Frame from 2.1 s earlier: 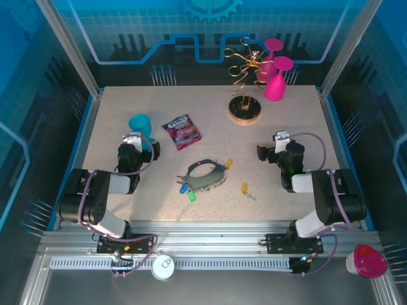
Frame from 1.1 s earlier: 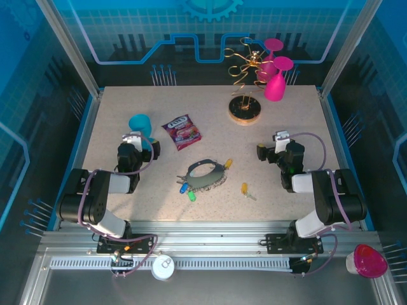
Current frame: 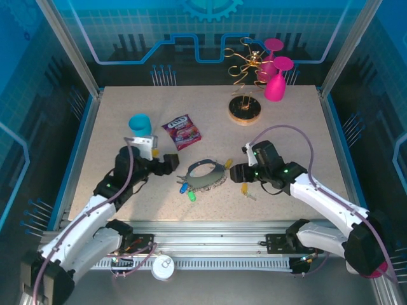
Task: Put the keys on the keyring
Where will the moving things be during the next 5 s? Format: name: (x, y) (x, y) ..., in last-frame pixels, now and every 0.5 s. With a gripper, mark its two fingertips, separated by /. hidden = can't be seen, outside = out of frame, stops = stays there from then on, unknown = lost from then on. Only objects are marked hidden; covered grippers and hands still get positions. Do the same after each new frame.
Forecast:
metal keyring holder with keys: (205, 175) (205, 175) (203, 174) (199, 172) stops
robot's left gripper: (158, 151)/(177, 154) (173, 177)/(188, 172) (172, 181)/(184, 174) (172, 187)/(182, 179) (171, 186)/(181, 178) (173, 187)/(181, 181) (176, 189)/(181, 184) stops
robot's right gripper: (232, 173)/(245, 170) (222, 186)/(229, 185) (216, 184)/(219, 184) (213, 172)/(216, 171) (209, 176)/(214, 174) (204, 181)/(210, 178) (202, 185)/(207, 182) (199, 186)/(205, 183) (198, 185)/(203, 183) (199, 184)/(203, 183) (204, 182)/(207, 181)

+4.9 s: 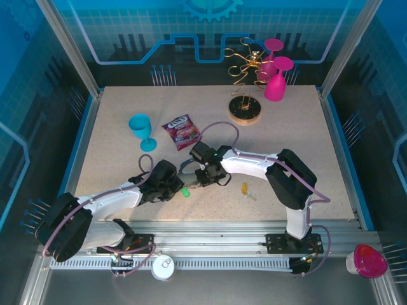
robot's left gripper: (176, 190)/(180, 186) (167, 184)/(174, 178) (171, 182)/(177, 178) (182, 189)/(185, 187) (179, 190)/(182, 187) stops
robot's right gripper: (204, 182)/(207, 181) (201, 178)/(207, 176) (215, 176)/(222, 176) (211, 175)/(218, 175) (215, 175)/(222, 175) (206, 184)/(211, 183) (211, 183)/(216, 182) (214, 178)/(219, 177) (213, 183)/(218, 182) (210, 182)/(214, 181) (212, 173)/(217, 172)

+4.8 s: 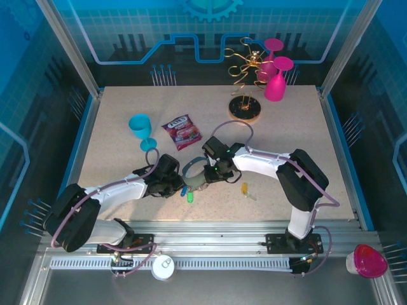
metal keyring holder with keys: (197, 173) (197, 173) (197, 173) (196, 173) (201, 178) stops
robot's left gripper: (178, 188)/(182, 185) (178, 187)/(182, 185) (178, 187)/(181, 185) (176, 186)/(179, 183) (185, 181)/(190, 179) (181, 181)/(186, 179) (177, 182)/(183, 179) stops
robot's right gripper: (209, 180)/(214, 179) (213, 172)/(218, 172) (211, 178)/(216, 178) (212, 179)/(212, 179) (214, 188)/(215, 188) (217, 185)/(220, 184) (207, 189)/(212, 186) (208, 191)/(212, 189) (211, 188)/(215, 186) (208, 190)/(212, 189) (213, 188)/(216, 187)

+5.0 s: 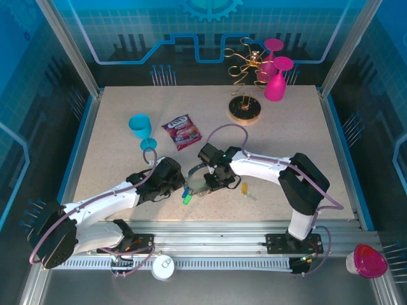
robot's left gripper: (175, 182)/(180, 179) (175, 182)/(180, 179) (174, 183)/(179, 180) (183, 187)/(189, 185) (195, 200)/(200, 198) (198, 196)/(202, 193) (200, 196)/(203, 194) (202, 192)/(202, 191) (198, 186)/(198, 186) (194, 170)/(194, 170) (202, 164)/(202, 165)
robot's right gripper: (213, 188)/(217, 187) (207, 192)/(213, 190) (212, 188)/(212, 188) (214, 187)/(214, 187) (213, 184)/(216, 183) (223, 174)/(229, 174) (226, 176)/(231, 175) (227, 176)/(232, 176) (231, 175)/(235, 175) (230, 167)/(234, 167) (226, 156)/(228, 155)

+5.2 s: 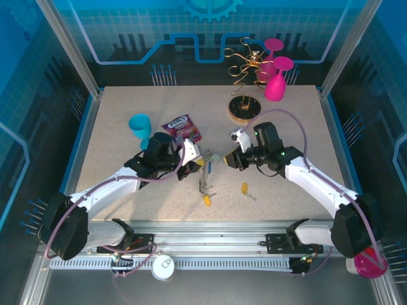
robot's left gripper: (203, 163)/(203, 163) (205, 167)/(205, 167) (206, 168)/(206, 168) (207, 169)/(207, 170) (204, 165)/(204, 170) (203, 169)/(203, 169) stops
robot's right gripper: (224, 159)/(227, 157) (214, 174)/(215, 169) (211, 172)/(212, 167) (209, 171)/(209, 169) (207, 169)/(207, 168) (206, 169)/(206, 166) (210, 176)/(210, 171) (207, 174)/(207, 170) (209, 172)/(209, 167) (210, 172)/(210, 170) (213, 175)/(212, 170)

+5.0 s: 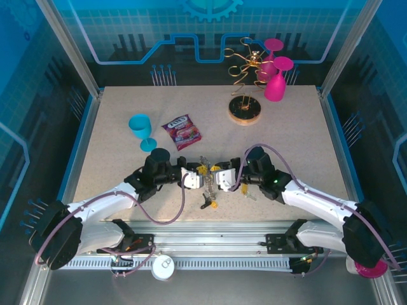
key with yellow tag: (247, 191) (247, 191) (247, 191) (247, 191) (247, 191) (247, 191) (247, 191) (242, 188) (236, 186) (233, 185) (232, 184)
robot's right gripper: (212, 175)/(212, 170) (218, 176)/(219, 169) (217, 174)/(219, 167) (244, 174)/(247, 174) (246, 191)/(253, 189) (243, 191)/(249, 189) (244, 192)/(246, 191) (240, 185)/(240, 184) (235, 186)/(235, 186) stops

